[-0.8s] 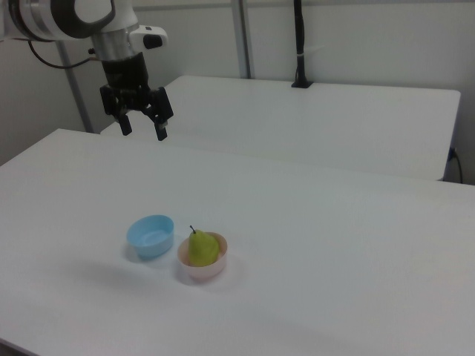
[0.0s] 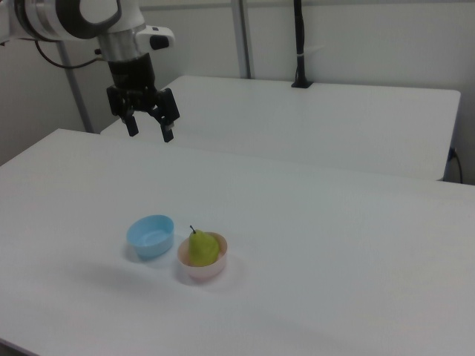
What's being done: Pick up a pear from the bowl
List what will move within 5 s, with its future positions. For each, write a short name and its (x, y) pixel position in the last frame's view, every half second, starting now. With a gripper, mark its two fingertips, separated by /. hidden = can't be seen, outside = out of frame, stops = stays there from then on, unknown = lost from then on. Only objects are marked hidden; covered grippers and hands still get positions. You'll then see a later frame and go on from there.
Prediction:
green pear: (203, 248) (203, 248) (203, 248) (203, 248) (203, 248) (201, 244) (197, 232) (208, 225) (247, 233) (266, 255) (282, 275)
gripper: (170, 141)/(138, 136) (200, 159)/(161, 158) (211, 200)/(174, 199) (223, 228)/(187, 229) (221, 244)/(190, 244) (215, 251)/(188, 252) (212, 248)/(188, 249) (211, 218)/(186, 218) (267, 237)/(240, 237) (292, 272)/(266, 271) (303, 267)/(264, 265)

